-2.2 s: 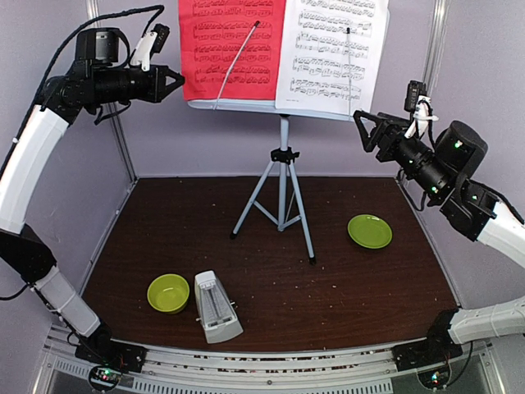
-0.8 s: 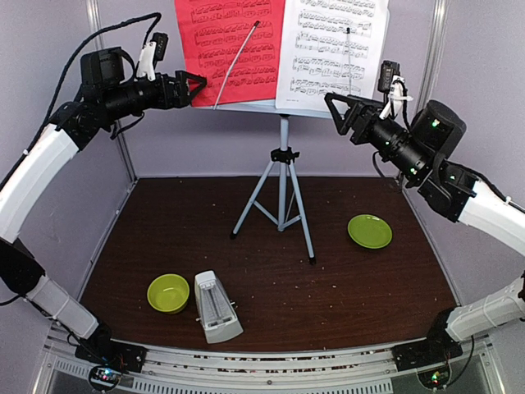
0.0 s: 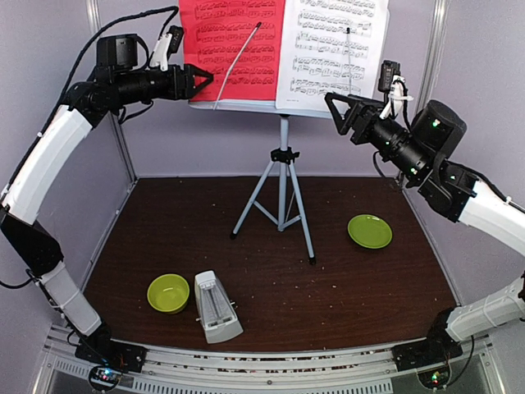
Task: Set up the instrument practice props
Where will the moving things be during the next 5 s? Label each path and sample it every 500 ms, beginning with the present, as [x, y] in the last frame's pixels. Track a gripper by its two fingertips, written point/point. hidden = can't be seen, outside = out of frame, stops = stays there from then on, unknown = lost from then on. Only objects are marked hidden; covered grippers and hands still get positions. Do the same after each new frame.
white metronome: [217, 308] [217, 308] [217, 308] [217, 308] [217, 308] [217, 308] [217, 308] [218, 307] [228, 303] [252, 285] [260, 279]
clear plastic metronome cover: [216, 305] [216, 305] [216, 305] [216, 305] [216, 305] [216, 305] [216, 305] [217, 304] [230, 296] [261, 277] [272, 270]
robot's left gripper: [195, 78]/[212, 79] [190, 86]/[206, 91] [164, 82]/[192, 90] [129, 122]/[159, 124] [139, 190]/[168, 190] [131, 209]/[160, 200] [119, 221]/[148, 210] [113, 227]/[142, 217] [112, 229]/[142, 220] [140, 230]/[165, 231] [190, 266]/[209, 289]
robot's right gripper: [327, 96]/[346, 97] [330, 94]/[350, 95] [329, 103]/[349, 103] [325, 152]/[343, 149] [276, 210]/[299, 202] [207, 243]/[241, 232] [182, 275]/[223, 262] [197, 294]/[230, 284] [219, 284]/[243, 277] [268, 258]/[288, 254] [260, 265]/[276, 259]

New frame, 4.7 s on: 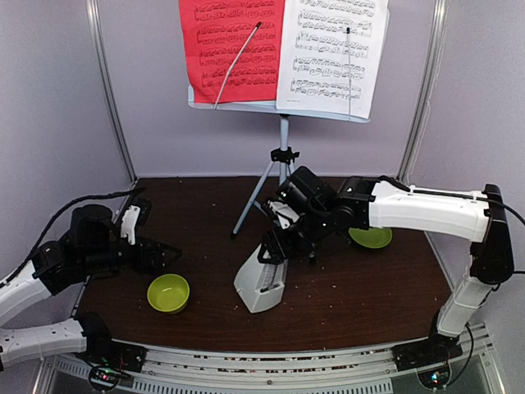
clear plastic metronome cover: [272, 270] [272, 270] [269, 268] [271, 268] [271, 268] [271, 268] [270, 267] [263, 267] [260, 270] stops
robot's left gripper: [157, 243]/[180, 251] [202, 278]/[219, 305] [227, 284]/[247, 310] [234, 288]/[248, 307] [235, 288]/[247, 303] [218, 281]/[235, 299] [207, 271]/[230, 291] [189, 261]/[215, 278] [203, 253]/[229, 276] [222, 247]/[247, 271] [199, 262]/[213, 268]
robot's right gripper: [260, 259]/[279, 254] [263, 261]/[279, 256] [260, 253]/[277, 253] [263, 255]/[281, 256] [263, 254]/[281, 255] [261, 253]/[279, 254] [261, 258]/[281, 256] [253, 255]/[274, 250] [234, 253]/[266, 246] [272, 242]/[301, 242] [282, 275]/[301, 270]

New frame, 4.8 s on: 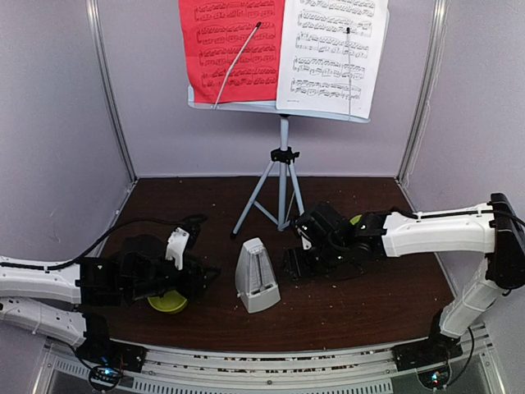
white metronome: [257, 277] [254, 277] [250, 277] [250, 277] [251, 277] [249, 268] [247, 258] [246, 250] [249, 245] [252, 240] [251, 237]
clear plastic metronome cover: [260, 270] [253, 271] [245, 272] [241, 271] [241, 272] [239, 263] [237, 255] [235, 247] [237, 243] [239, 239] [237, 237]
robot's left gripper: [204, 261]/[220, 271] [219, 272]/[230, 277] [233, 252]/[246, 256] [196, 221]/[222, 231] [221, 255]/[250, 272] [232, 255]/[262, 269] [240, 256]/[261, 268] [230, 223]/[253, 237] [232, 220]/[255, 236] [238, 216]/[260, 232] [236, 215]/[258, 232]
robot's right gripper: [282, 270]/[303, 266] [276, 285]/[293, 280] [262, 300]/[280, 295] [275, 297]/[295, 293] [282, 288]/[302, 285] [284, 287]/[305, 284] [283, 284]/[302, 281] [274, 267]/[285, 264] [266, 265]/[277, 262] [265, 259]/[270, 258] [268, 257]/[268, 257]

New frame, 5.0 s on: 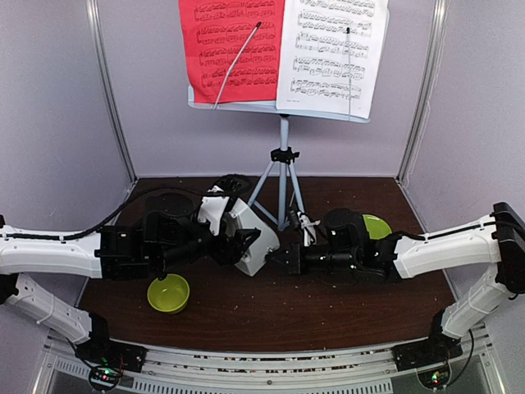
white metronome: [251, 237] [249, 233] [248, 232] [251, 243] [265, 277] [269, 282] [267, 286] stops
clear plastic metronome cover: [237, 237] [234, 235] [232, 234] [236, 244] [252, 275] [257, 278] [255, 281] [255, 281] [255, 281] [254, 280] [250, 279]
robot's left gripper: [236, 215]/[258, 232] [237, 212]/[257, 232] [232, 209]/[251, 232] [237, 219]/[257, 239] [259, 254]/[274, 272] [270, 261]/[281, 279] [263, 231]/[278, 258] [247, 247]/[260, 272] [256, 250]/[265, 269] [256, 254]/[262, 268] [250, 254]/[256, 269]
robot's right gripper: [268, 257]/[268, 257] [268, 254]/[268, 254] [264, 249]/[264, 249] [270, 252]/[272, 255] [297, 266]/[311, 270] [322, 233]/[346, 236] [306, 231]/[330, 234] [272, 242]/[296, 246] [267, 255]/[291, 258] stops

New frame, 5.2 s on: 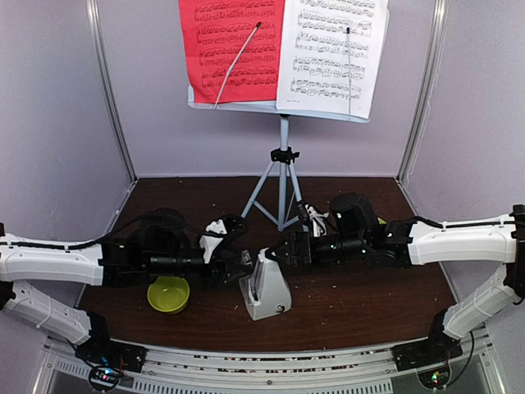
white metronome: [267, 286] [267, 286] [267, 286] [267, 286] [267, 286] [267, 286] [264, 283] [262, 279] [256, 275] [241, 268] [240, 268]
clear plastic metronome cover: [247, 278] [215, 242] [164, 240] [139, 258] [137, 265] [139, 269] stops
robot's left gripper: [244, 254]/[251, 269] [213, 221]/[223, 231] [158, 213]/[170, 216] [130, 239]/[142, 240] [128, 246]/[150, 247] [121, 228]/[148, 229] [132, 220]/[157, 222] [130, 217]/[154, 219] [125, 225]/[149, 227] [131, 232]/[153, 234] [175, 248]/[187, 251]
robot's right gripper: [268, 257]/[291, 259] [267, 255]/[292, 256] [267, 255]/[291, 256] [265, 255]/[289, 256] [264, 255]/[289, 255] [268, 252]/[295, 251] [295, 284]/[313, 281] [292, 305]/[300, 304] [280, 279]/[286, 279] [257, 263]/[264, 262] [258, 256]/[278, 251]

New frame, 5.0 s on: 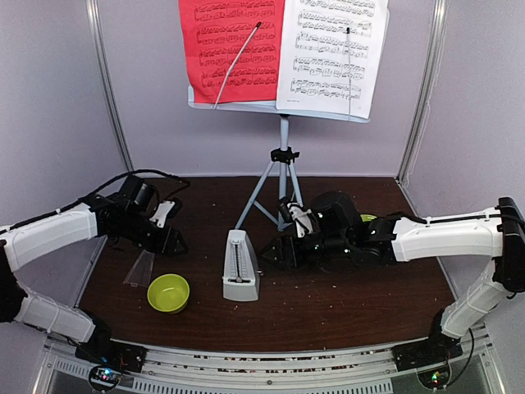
white metronome: [240, 268] [240, 268] [250, 268] [250, 268] [250, 268] [251, 265] stops
robot's left gripper: [175, 248]/[187, 251] [212, 272]/[220, 275] [226, 277]/[233, 278] [222, 274]/[230, 275] [219, 271]/[227, 272] [217, 272]/[225, 274] [217, 269]/[225, 271] [219, 266]/[227, 267] [219, 266]/[227, 267] [225, 265]/[233, 267] [226, 263]/[236, 265]
robot's right gripper: [258, 256]/[278, 251] [250, 267]/[274, 259] [251, 265]/[275, 257] [245, 259]/[269, 250] [251, 252]/[266, 247] [254, 251]/[262, 248] [257, 251]/[263, 249] [261, 261]/[271, 257] [271, 272]/[286, 266] [273, 284]/[285, 281] [270, 273]/[290, 268]

